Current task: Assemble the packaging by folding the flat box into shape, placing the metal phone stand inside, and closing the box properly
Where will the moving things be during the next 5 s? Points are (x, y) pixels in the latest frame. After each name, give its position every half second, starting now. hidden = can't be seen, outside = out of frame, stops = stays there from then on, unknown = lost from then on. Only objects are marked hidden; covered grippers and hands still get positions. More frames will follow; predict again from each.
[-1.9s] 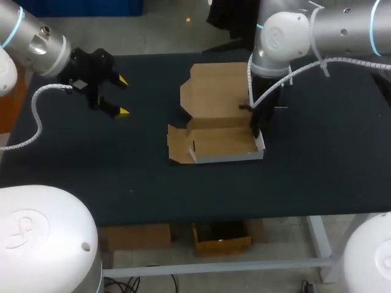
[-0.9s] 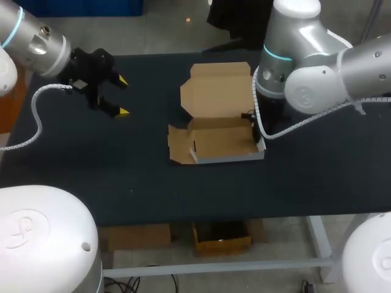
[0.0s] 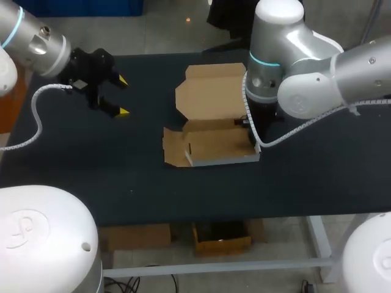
robot's left gripper: (123, 97) (123, 97) (123, 97) (123, 97) (123, 97) (123, 97) (123, 97) (123, 97) (133, 108) (142, 121) (150, 133)

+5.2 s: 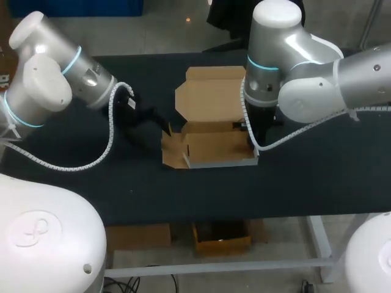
robot's left gripper: (156, 137) (162, 140) (164, 144) (170, 138) (176, 134) (181, 133) (179, 130) (159, 131) (147, 136) (151, 143) (157, 144)

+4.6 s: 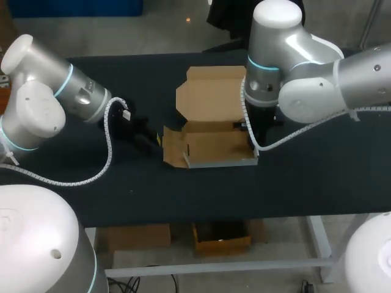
robot's left gripper: (152, 143) (158, 144) (166, 140) (174, 138) (180, 138) (184, 138) (186, 139) (188, 138) (188, 139) (188, 141) (187, 142)

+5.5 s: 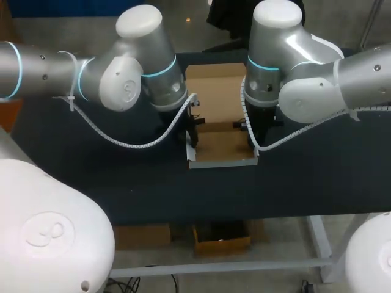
cardboard mailer box: (218, 116) (218, 116) (218, 116) (218, 115) (215, 115) (212, 115) (209, 115) (208, 115) stops
robot's left gripper: (187, 143) (186, 143) (186, 144) (186, 143) (184, 143) (181, 143) (177, 144) stops
robot's right gripper: (257, 145) (257, 145) (257, 145) (255, 144) (256, 140) (273, 135) (287, 136) (304, 143) (316, 146) stops

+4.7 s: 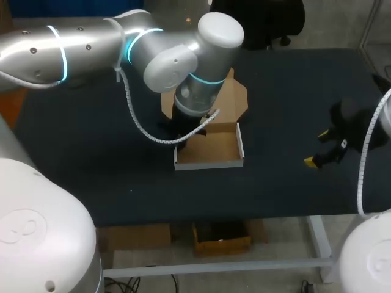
robot's left gripper: (174, 145) (179, 145) (177, 144) (179, 141) (173, 134) (143, 129) (108, 125) (95, 123) (86, 120) (83, 115) (87, 108)
robot's right gripper: (318, 148) (318, 149) (318, 148) (317, 147) (316, 146) (318, 147) (323, 144) (331, 141) (340, 139) (352, 127) (354, 117)

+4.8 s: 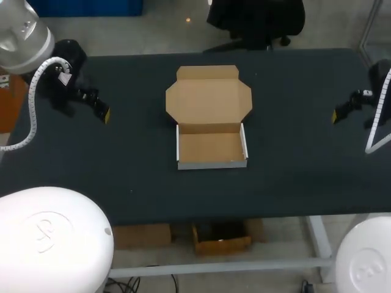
robot's left gripper: (86, 112) (86, 107) (88, 105) (88, 106) (85, 105) (83, 104) (76, 106) (70, 105) (66, 104) stops
robot's right gripper: (354, 121) (352, 115) (351, 113) stops

